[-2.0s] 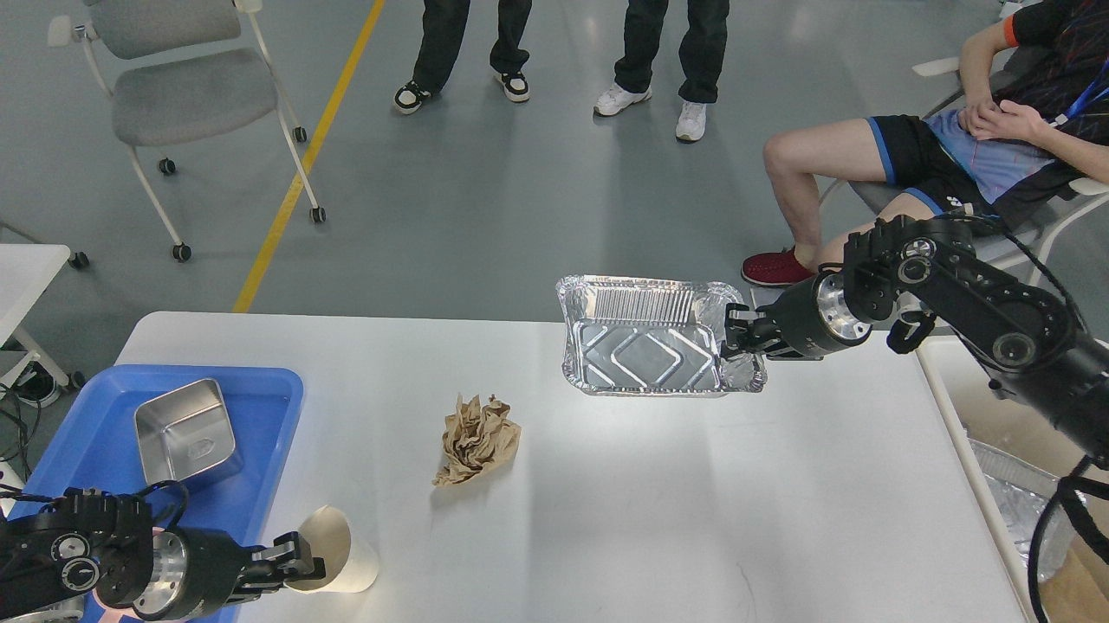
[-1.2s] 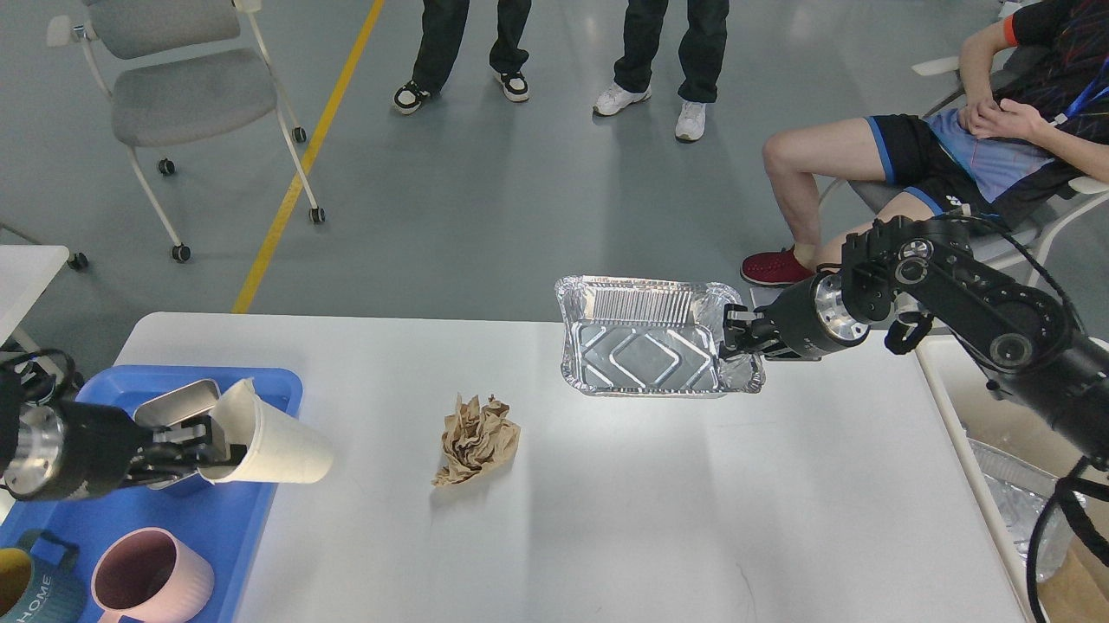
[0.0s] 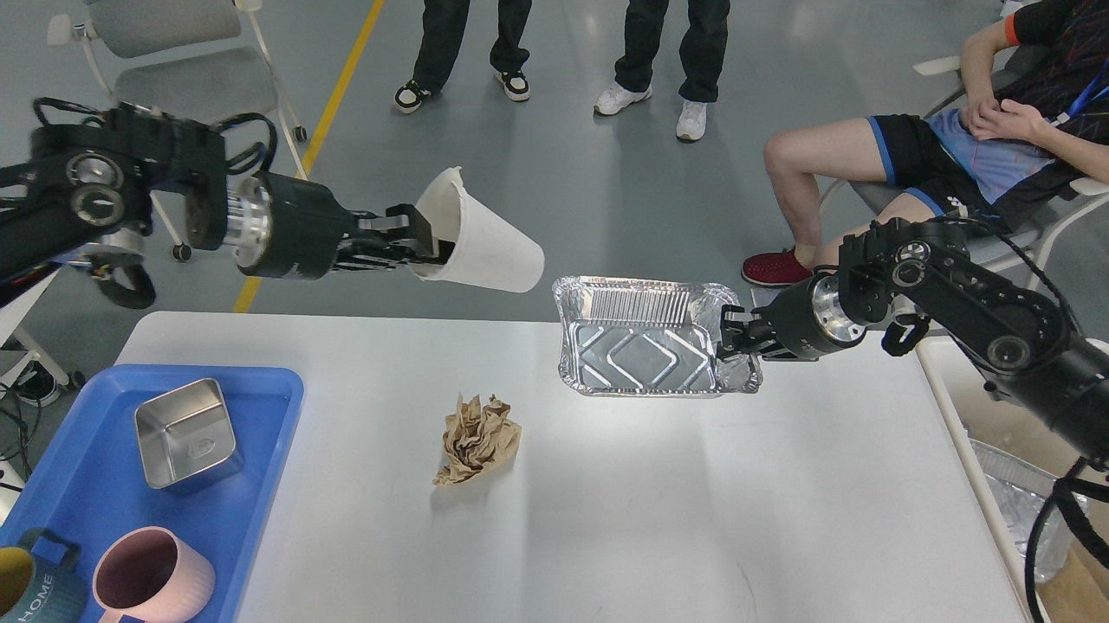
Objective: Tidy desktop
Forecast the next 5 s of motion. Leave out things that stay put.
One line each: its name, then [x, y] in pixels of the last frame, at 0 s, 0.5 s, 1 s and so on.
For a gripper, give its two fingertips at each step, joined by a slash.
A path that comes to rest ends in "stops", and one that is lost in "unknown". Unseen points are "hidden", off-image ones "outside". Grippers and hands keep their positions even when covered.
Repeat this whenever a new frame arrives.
white paper cup: [477, 239] [615, 302] [636, 345] [625, 349] [633, 363] [625, 372] [619, 379] [621, 379] stops
aluminium foil tray: [653, 337] [655, 337] [655, 351] [653, 352] [651, 350] [644, 353] [639, 356] [641, 356] [643, 356] [649, 358] [653, 357]
crumpled brown paper: [477, 440] [477, 440] [477, 440] [477, 440] [477, 440] [477, 440] [477, 440] [477, 441] [478, 442] [489, 442] [499, 435]
robot's left gripper: [494, 256]/[492, 257] [605, 308]/[597, 312] [655, 328]/[598, 355] [630, 301]/[574, 329] [567, 253]/[508, 277] [277, 156]/[242, 221] [179, 213]/[143, 278] [361, 331]/[312, 369] [449, 391]/[400, 424] [507, 420]/[463, 449] [491, 434]/[486, 437]

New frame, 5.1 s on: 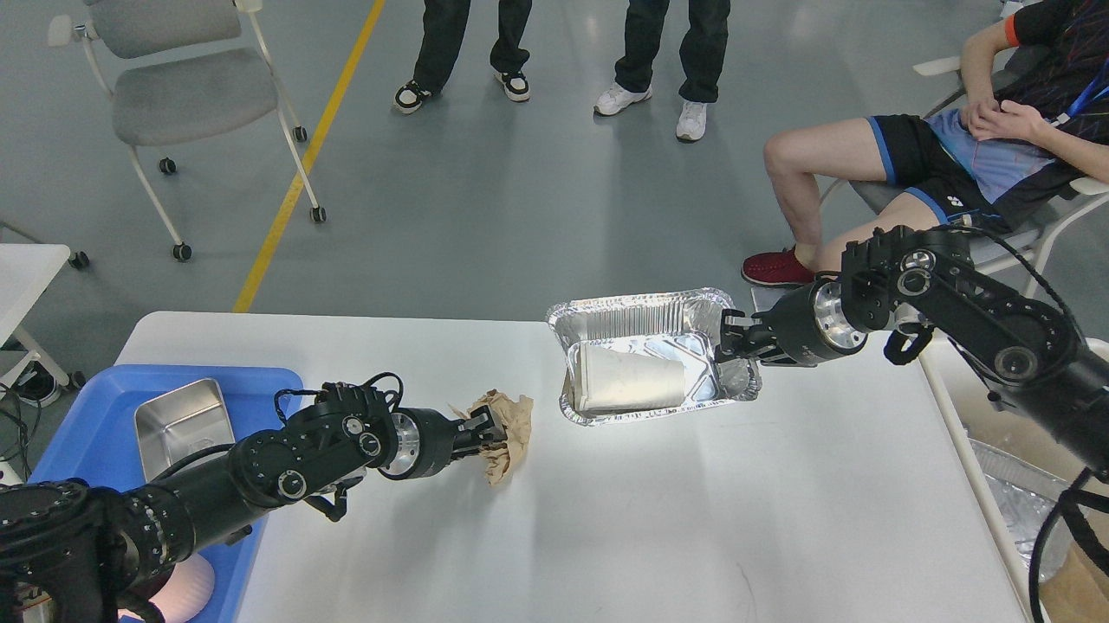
white paper cup: [629, 377] [630, 377] [634, 377] [634, 378] [633, 378] [632, 374] [631, 374] [634, 377] [635, 376] [638, 369] [660, 341]
aluminium foil tray: [653, 356] [653, 356] [657, 357] [657, 358] [656, 357] [655, 353] [657, 353] [661, 356] [662, 357] [665, 348] [687, 323]
crumpled brown paper: [501, 434] [491, 418] [435, 362] [397, 311] [406, 268] [516, 260] [663, 306] [695, 316] [695, 319] [698, 312] [722, 292]
robot's left gripper: [490, 437]/[488, 438] [500, 420]/[500, 420] [409, 360]/[409, 360] [303, 271]/[303, 271] [275, 234]/[275, 234] [499, 254]/[499, 254] [657, 301]/[648, 305] [693, 297]/[632, 323] [673, 242]/[619, 281] [432, 168]/[445, 238] [307, 244]/[350, 302]
robot's right gripper: [714, 358]/[714, 358] [713, 358]/[713, 358] [718, 358]/[718, 358] [715, 360]/[715, 360] [715, 359]/[715, 359] [717, 353]/[717, 353] [714, 349]/[714, 349] [719, 354]/[719, 354] [719, 354]/[719, 354] [721, 360]/[721, 360] [755, 331]/[755, 331]

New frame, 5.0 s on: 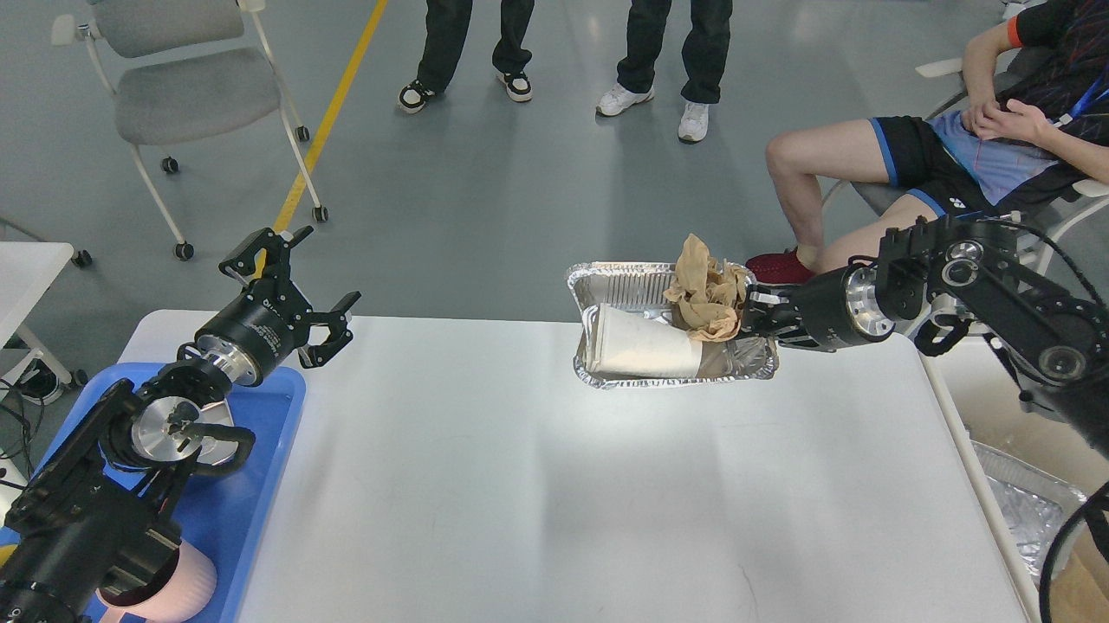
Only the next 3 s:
white paper cup: [645, 344] [922, 291] [1092, 360] [1010, 466] hidden hidden hidden
aluminium foil tray: [672, 324] [941, 307] [1104, 386] [1041, 490] [1029, 515] [1029, 517] hidden
crumpled brown paper: [705, 291] [1007, 306] hidden [1062, 480] [1033, 547] [1028, 552] hidden
robot's left gripper: [310, 241]/[352, 299] [295, 265]/[339, 321] [295, 283]/[338, 338] [295, 288]/[338, 343] [296, 287]/[339, 342] [309, 289]/[352, 344] unknown
robot's right gripper: [743, 332]/[743, 332] [994, 358]/[994, 358] outside outside [1076, 380]/[1060, 448] [939, 197]/[890, 255] unknown

